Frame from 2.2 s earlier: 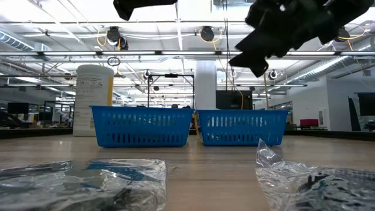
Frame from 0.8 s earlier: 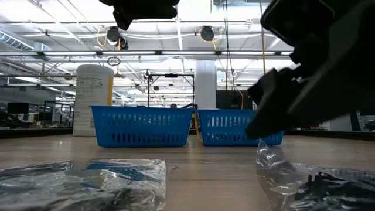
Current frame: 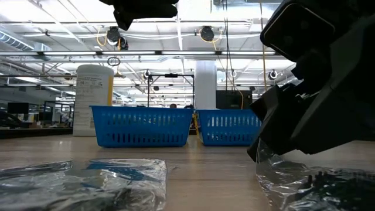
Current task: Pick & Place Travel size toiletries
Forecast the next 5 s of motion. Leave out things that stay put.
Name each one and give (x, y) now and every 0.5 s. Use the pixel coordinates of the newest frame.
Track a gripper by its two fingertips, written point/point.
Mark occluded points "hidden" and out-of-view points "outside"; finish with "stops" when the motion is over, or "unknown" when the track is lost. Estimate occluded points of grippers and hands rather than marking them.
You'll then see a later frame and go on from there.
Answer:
plastic-wrapped round black hairbrush: (333, 190) (333, 190) (336, 193) (340, 196) (320, 174) (266, 115) (221, 73) (222, 84) (224, 95) (226, 104) (227, 112)
robot's right gripper: (291, 151)/(252, 160) (292, 141)/(251, 154) (280, 179)/(241, 181) (268, 191)/(265, 191) (259, 98)/(259, 98) (235, 23)/(235, 23) (219, 30)/(219, 30) (212, 47)/(212, 47) (226, 61)/(226, 61) (227, 61)/(227, 61) (231, 63)/(231, 63)

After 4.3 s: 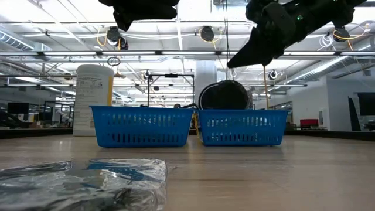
plastic-wrapped round black hairbrush: (225, 101) (227, 109) (228, 117) (230, 124) stops
plastic-wrapped round mirror brush: (77, 189) (77, 189) (77, 189) (77, 189) (77, 189) (86, 189) (126, 190) (138, 190) (111, 148) (141, 186) (141, 186)
robot's left gripper: (178, 13)/(180, 1) (178, 13)/(180, 1) (177, 14)/(179, 2) (175, 17)/(176, 4) (105, 75)/(87, 55) (75, 165)/(39, 169) (72, 209)/outside outside (105, 64)/(105, 64) (115, 35)/(113, 33) (107, 126)/(67, 122)
robot's right gripper: (227, 64)/(227, 64) (226, 54)/(226, 54) (238, 77)/(238, 77) (234, 62)/(233, 69) (243, 29)/(236, 42) (248, 21)/(239, 36) stops

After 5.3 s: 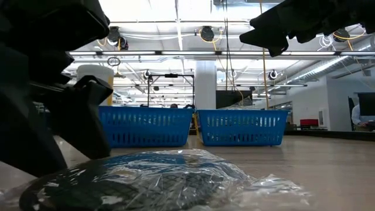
plastic-wrapped round mirror brush: (141, 186) (179, 188) (205, 192) (205, 192) (205, 192) (205, 192) (205, 192) (173, 193) (195, 163) (228, 126) (183, 104)
robot's left gripper: (105, 165)/(56, 183) (105, 180)/(69, 199) (111, 173)/(111, 173) (105, 166)/(103, 166) (119, 154)/(116, 154) (110, 151)/(107, 151) (111, 143)/(107, 142) (113, 141)/(109, 140) (104, 176)/(99, 175) outside outside
robot's right gripper: (248, 23)/(239, 37) (248, 23)/(239, 37) (248, 23)/(239, 37) (293, 26)/(265, 49) (319, 77)/(270, 83) (314, 159)/(266, 137) (313, 172)/(266, 147) (293, 209)/(249, 171) outside/(216, 174) (215, 167)/(200, 140) (233, 136)/(209, 115)

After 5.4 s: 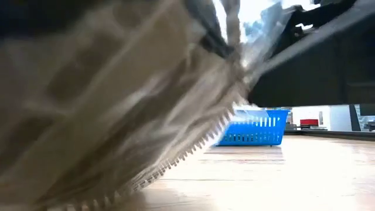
plastic-wrapped round mirror brush: (111, 94) (109, 86) (144, 69) (189, 48) (233, 28) (229, 65) (234, 87) (237, 92) (236, 109) (234, 117) (234, 117)
robot's left gripper: outside (135, 193)/(132, 193) (150, 180)/(148, 180) (177, 128)/(176, 125) (179, 69)/(173, 50) (179, 71)/(172, 52) (178, 73)/(171, 56) (177, 75)/(170, 57) (178, 73)/(171, 55) (187, 43)/(183, 21) (138, 24)/(137, 16)
robot's right gripper: (236, 99)/(204, 90) (231, 124)/(221, 121) (228, 124)/(228, 124) (263, 49)/(263, 49) (259, 11)/(259, 11) (250, 59)/(250, 59) (250, 75)/(250, 75) (256, 78)/(256, 78) (250, 79)/(250, 80) (239, 69)/(239, 73) (257, 45)/(256, 49)

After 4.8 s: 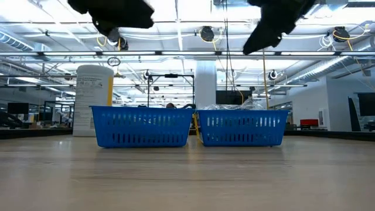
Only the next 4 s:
robot's left gripper: (156, 23)/(155, 13) (122, 41)/(122, 35) (107, 69)/(107, 64) (96, 89)/(95, 84) (94, 94)/(93, 88) stops
robot's right gripper: (242, 49)/(242, 52) (271, 41)/(269, 46) (291, 57)/(287, 61) (302, 48)/(297, 52) (305, 62)/(299, 65) (302, 50)/(297, 54) (291, 47)/(288, 51) stops

